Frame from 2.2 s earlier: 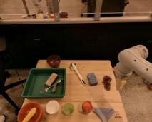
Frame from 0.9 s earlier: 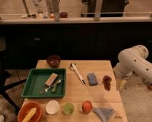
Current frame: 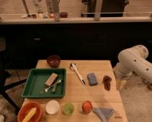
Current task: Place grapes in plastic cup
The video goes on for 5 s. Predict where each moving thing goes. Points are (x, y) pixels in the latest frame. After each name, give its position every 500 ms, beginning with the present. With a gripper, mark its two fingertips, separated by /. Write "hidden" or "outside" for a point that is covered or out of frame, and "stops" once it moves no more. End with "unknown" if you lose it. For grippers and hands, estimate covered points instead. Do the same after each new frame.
robot's right gripper: (118, 89)/(113, 72) (118, 89)/(113, 72) (118, 89)/(113, 72) (118, 89)/(113, 72) (118, 89)/(113, 72) (118, 89)/(113, 72) (118, 89)/(113, 72) (118, 89)/(113, 72) (118, 89)/(113, 72) (116, 89)/(113, 72) (109, 87)/(111, 72)

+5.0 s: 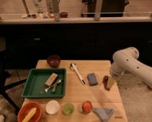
dark red grape bunch: (107, 82) (107, 82) (107, 82) (107, 82) (107, 82) (107, 82) (107, 82) (107, 82) (107, 81) (108, 80) (109, 79)
robot's right gripper: (109, 87)/(111, 72) (105, 86)/(110, 73) (103, 86)/(110, 74) (106, 86)/(113, 74) (107, 86)/(116, 77) (104, 87)/(113, 79) (103, 89)/(113, 81) (104, 88)/(111, 83) (107, 86)/(109, 84) (109, 83)/(109, 83) (110, 81)/(111, 80)

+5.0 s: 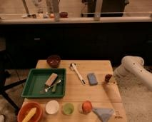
dark red grape bunch: (109, 79) (107, 77) (99, 80) (92, 82) (90, 82) (86, 82) (75, 85) (71, 92) (72, 97) (73, 99) (73, 99)
robot's right gripper: (110, 81)/(111, 80) (109, 79)/(109, 79) (101, 80)/(101, 80) (93, 83)/(92, 82) (92, 83)/(92, 82) (91, 83)/(91, 82) (78, 83)/(78, 83) (71, 92)/(70, 91) (75, 98)/(74, 97) (75, 99)/(74, 99) (75, 99)/(74, 99)

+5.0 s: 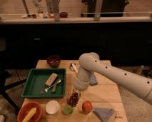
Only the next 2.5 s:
dark red grape bunch: (73, 99) (72, 99) (69, 101) (69, 103) (68, 104) (67, 104)
robot's right gripper: (75, 99)/(74, 99) (75, 100)/(74, 99) (72, 101)/(70, 100) (71, 103)/(70, 103) (70, 104)/(69, 104) (70, 105)/(68, 104)

